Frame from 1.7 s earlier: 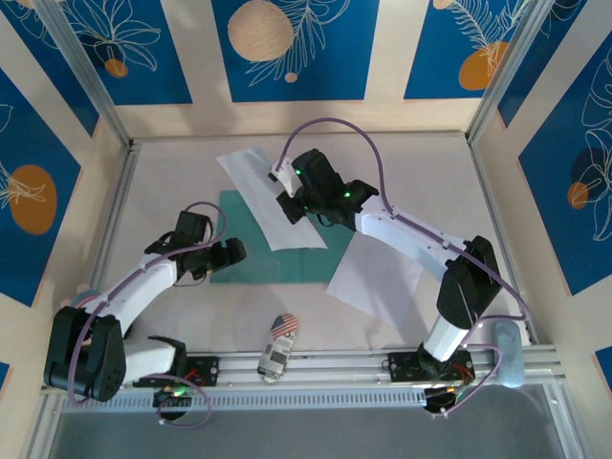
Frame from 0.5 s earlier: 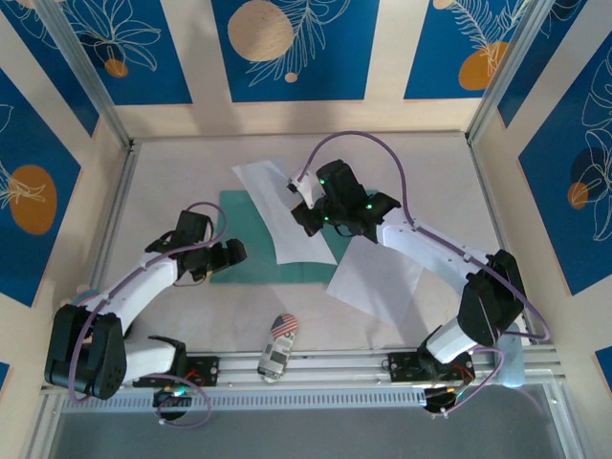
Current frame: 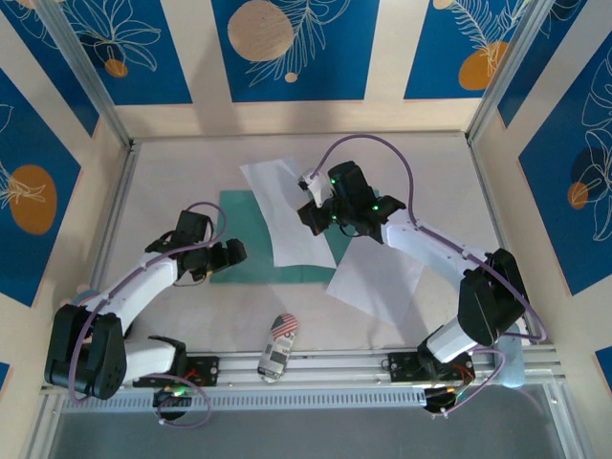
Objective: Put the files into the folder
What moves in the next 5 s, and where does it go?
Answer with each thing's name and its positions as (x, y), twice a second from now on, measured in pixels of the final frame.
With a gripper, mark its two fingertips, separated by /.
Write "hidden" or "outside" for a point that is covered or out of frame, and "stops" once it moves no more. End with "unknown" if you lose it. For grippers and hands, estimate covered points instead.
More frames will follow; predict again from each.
white paper sheet: (290, 214) (289, 214) (288, 214) (286, 221) (285, 223) (282, 222) (280, 220) (278, 221) (274, 218) (270, 216) (267, 217)
robot's right gripper: (298, 213)/(299, 212) (294, 211)/(294, 210) (298, 211)/(298, 211) (297, 216)/(298, 216) (298, 218)/(298, 217) (296, 218)/(297, 218) (295, 216)/(295, 216) (291, 216)/(292, 216) (285, 214)/(286, 214) (283, 214)/(283, 214) (280, 214)/(281, 213)

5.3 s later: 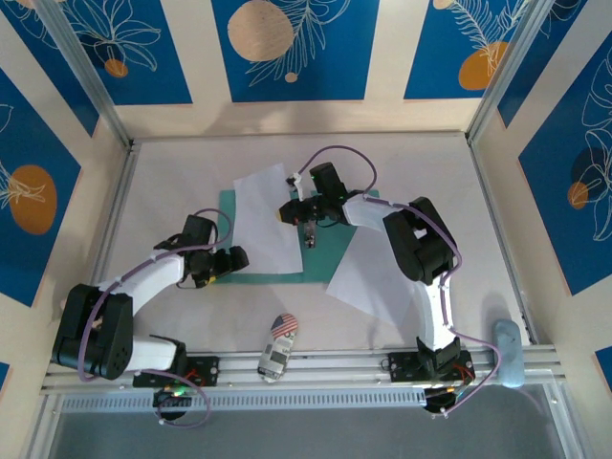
robot's left gripper: (216, 276)/(243, 264) (216, 276)/(243, 263) (216, 275)/(243, 263) (216, 275)/(243, 263) (216, 275)/(243, 263) (216, 275)/(243, 263) (216, 276)/(243, 263) (216, 276)/(243, 263) (216, 276)/(243, 264) (215, 264)/(243, 252) (213, 272)/(241, 260)

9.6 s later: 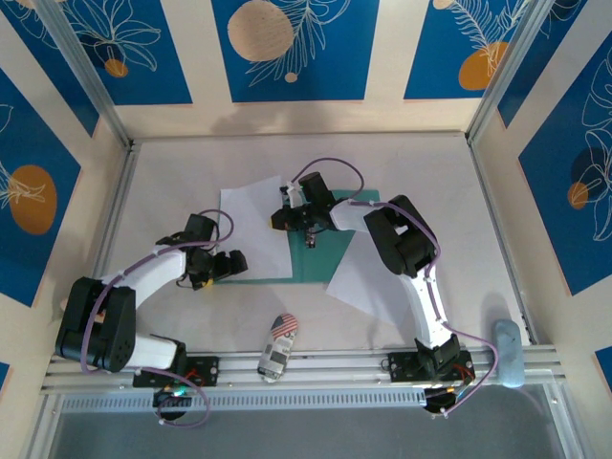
robot's left gripper: (213, 280)/(241, 269) (213, 280)/(241, 269) (213, 280)/(242, 269) (213, 280)/(242, 268) (209, 277)/(239, 265) (208, 279)/(239, 267) (211, 280)/(240, 269) (211, 280)/(241, 269) (210, 271)/(240, 260) (208, 236)/(241, 231) (262, 225)/(290, 232)
robot's right gripper: (269, 225)/(270, 225) (273, 222)/(273, 222) (274, 226)/(274, 226) (272, 227)/(273, 227) (273, 227)/(273, 227) (275, 226)/(275, 226) (269, 227)/(270, 227) (268, 227)/(268, 227) (269, 226)/(277, 227) (298, 198)/(312, 198) (315, 217)/(330, 223)

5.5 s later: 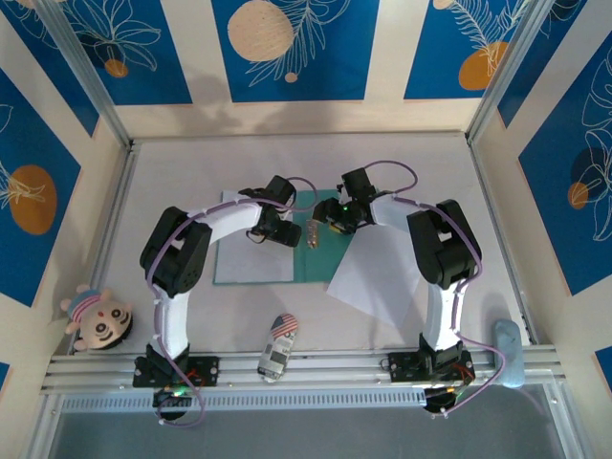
robot's left gripper: (270, 233)/(293, 241) (270, 233)/(293, 241) (269, 233)/(293, 241) (270, 234)/(293, 242) (266, 234)/(290, 242) (261, 236)/(285, 243) (259, 225)/(287, 232) (287, 240)/(305, 243) (297, 248)/(304, 248) stops
robot's right gripper: (316, 218)/(330, 225) (316, 217)/(330, 225) (316, 216)/(330, 224) (316, 216)/(330, 224) (313, 216)/(326, 225) (308, 218)/(322, 226) (300, 218)/(313, 227) (312, 206)/(325, 216) (329, 208)/(341, 216) stops

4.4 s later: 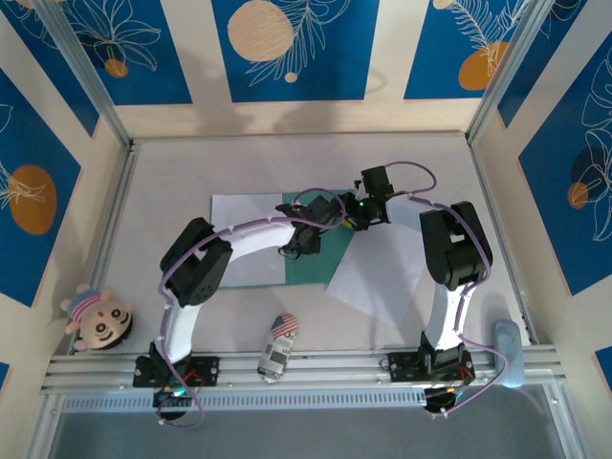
white paper sheet: (247, 239) (245, 237) (244, 236) (241, 233) (238, 230) (238, 231) (239, 233) (239, 234) (238, 235) stops
green folder with metal clip: (291, 238) (290, 237) (289, 237) (286, 235) (283, 232) (282, 232) (283, 231) (283, 232) (282, 233) stops
robot's left gripper: (300, 246)/(305, 246) (297, 247)/(303, 248) (297, 247)/(301, 247) (288, 243)/(290, 243) (290, 244)/(290, 244) (292, 245)/(292, 245) (294, 243)/(294, 243) (296, 240)/(296, 240) (287, 228)/(298, 228) (285, 225)/(286, 225) (282, 241)/(282, 241)
robot's right gripper: (329, 211)/(341, 220) (328, 212)/(340, 220) (327, 212)/(339, 220) (323, 214)/(334, 222) (321, 213)/(332, 221) (319, 211)/(330, 219) (317, 208)/(328, 217) (317, 208)/(328, 216) (315, 209)/(325, 217) stops

